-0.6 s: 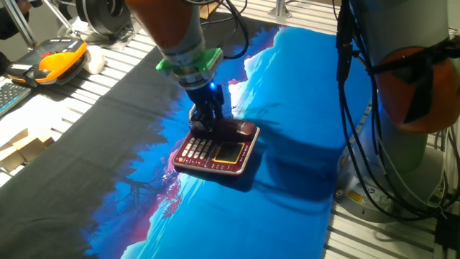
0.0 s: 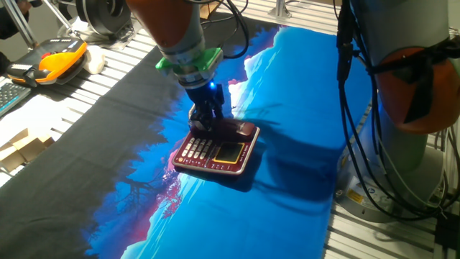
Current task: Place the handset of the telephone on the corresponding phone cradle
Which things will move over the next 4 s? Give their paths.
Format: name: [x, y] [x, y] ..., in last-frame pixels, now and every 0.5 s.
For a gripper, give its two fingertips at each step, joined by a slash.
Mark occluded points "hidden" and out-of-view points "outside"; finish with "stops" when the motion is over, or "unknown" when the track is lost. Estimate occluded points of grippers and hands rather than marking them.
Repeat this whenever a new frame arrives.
gripper: [213, 132]/[220, 120] [213, 132]/[220, 120] [213, 132]/[220, 120] [212, 132]/[219, 120] [212, 132]/[220, 119] [210, 132]/[221, 115] [210, 120]/[220, 106] [218, 103]/[222, 97] [231, 95]/[231, 95]

